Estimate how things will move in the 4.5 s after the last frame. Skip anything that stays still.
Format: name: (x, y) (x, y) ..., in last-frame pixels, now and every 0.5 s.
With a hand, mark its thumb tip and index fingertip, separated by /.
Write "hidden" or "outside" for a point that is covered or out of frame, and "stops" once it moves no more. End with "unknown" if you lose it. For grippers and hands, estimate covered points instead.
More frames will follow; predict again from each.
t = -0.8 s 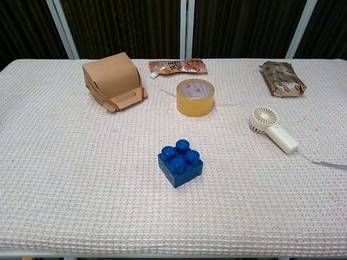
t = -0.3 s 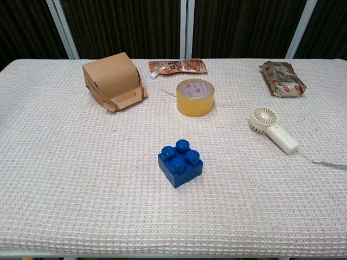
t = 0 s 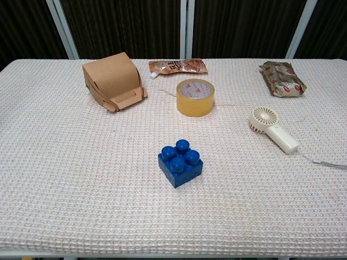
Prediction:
right robot hand: outside outside (329, 123)/(297, 107) (316, 135)/(285, 122) (309, 135)/(279, 123) (308, 137)/(278, 125) (309, 136)/(280, 124) (310, 134)/(281, 122) outside outside

